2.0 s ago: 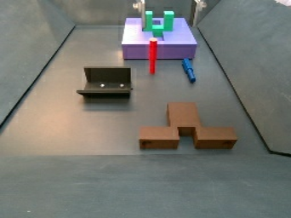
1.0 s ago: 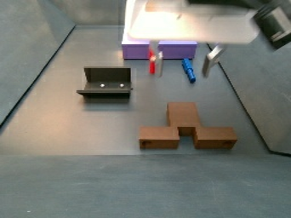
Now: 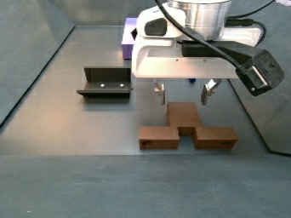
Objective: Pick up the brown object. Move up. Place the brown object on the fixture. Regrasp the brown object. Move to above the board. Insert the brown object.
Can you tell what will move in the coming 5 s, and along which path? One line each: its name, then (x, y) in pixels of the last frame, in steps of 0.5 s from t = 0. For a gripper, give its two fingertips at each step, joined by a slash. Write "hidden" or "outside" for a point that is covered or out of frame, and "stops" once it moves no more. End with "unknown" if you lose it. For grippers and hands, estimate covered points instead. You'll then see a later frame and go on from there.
brown T-shaped block: (186, 129) (186, 129) (187, 129) (187, 129) (188, 129) (191, 132) (188, 131) (180, 119) (172, 104) (161, 89) (139, 77)
gripper: (162, 101)/(200, 102) (163, 104)/(200, 106) (163, 113)/(200, 114) (164, 111)/(200, 113) (175, 113)/(191, 113) (177, 115)/(193, 116) (173, 113)/(190, 114) (174, 111)/(191, 112) (175, 96)/(193, 97) (151, 72)/(168, 74) (130, 54)/(147, 56)

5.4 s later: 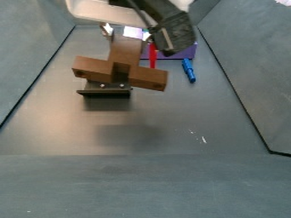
brown T-shaped block: (121, 66) (107, 58) (97, 55) (99, 64) (101, 72) (104, 74) (107, 75) stops
gripper: (118, 47)/(134, 50) (104, 40)/(120, 42) (93, 36)/(109, 38) (91, 45)/(106, 47) (97, 54)/(111, 56) (98, 55)/(113, 57) (90, 55)/(122, 58) (83, 39)/(118, 43) (81, 40)/(117, 42) (79, 40)/(115, 42) (87, 37)/(123, 39)

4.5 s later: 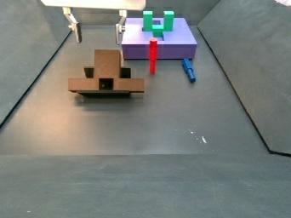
brown T-shaped block: (107, 75) (107, 75) (107, 75) (106, 75) (105, 75) (104, 75) (105, 74) (107, 74) (105, 63) (94, 10) hidden
gripper: (79, 40)/(115, 42) (87, 37)/(123, 39) (87, 32)/(122, 35) (93, 46)/(126, 48) (89, 58)/(122, 59) (97, 63)/(111, 63) (98, 63)/(113, 62) (100, 63)/(114, 63) (98, 61)/(113, 61) outside outside

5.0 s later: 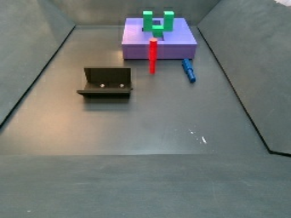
brown T-shaped block: hidden hidden hidden hidden hidden hidden (161, 0) (159, 1) (158, 6) (161, 8) (162, 11)

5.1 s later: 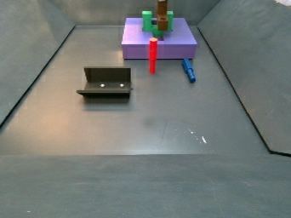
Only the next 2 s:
brown T-shaped block: (162, 12) (160, 15) (160, 19) (159, 22) (158, 23)
gripper: outside outside/(157, 1) (157, 5)/(157, 8) (157, 5)/(157, 9) (154, 5)/(155, 9)

